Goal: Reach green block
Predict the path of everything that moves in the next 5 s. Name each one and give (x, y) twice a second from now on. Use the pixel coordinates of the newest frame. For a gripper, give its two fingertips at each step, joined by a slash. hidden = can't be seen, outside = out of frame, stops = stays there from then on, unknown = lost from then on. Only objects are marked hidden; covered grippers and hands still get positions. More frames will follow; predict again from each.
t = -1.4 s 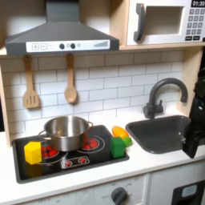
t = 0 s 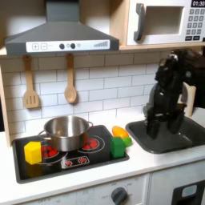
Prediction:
gripper: (151, 133)/(167, 129) (133, 129)/(150, 125) (120, 126)/(136, 123) (114, 126)/(130, 123) (110, 130)/(126, 127) (109, 136)/(125, 133) (107, 141)/(123, 137) (108, 142)/(124, 139) (109, 145)/(125, 142) (109, 151)/(125, 148) (109, 152)/(124, 149)

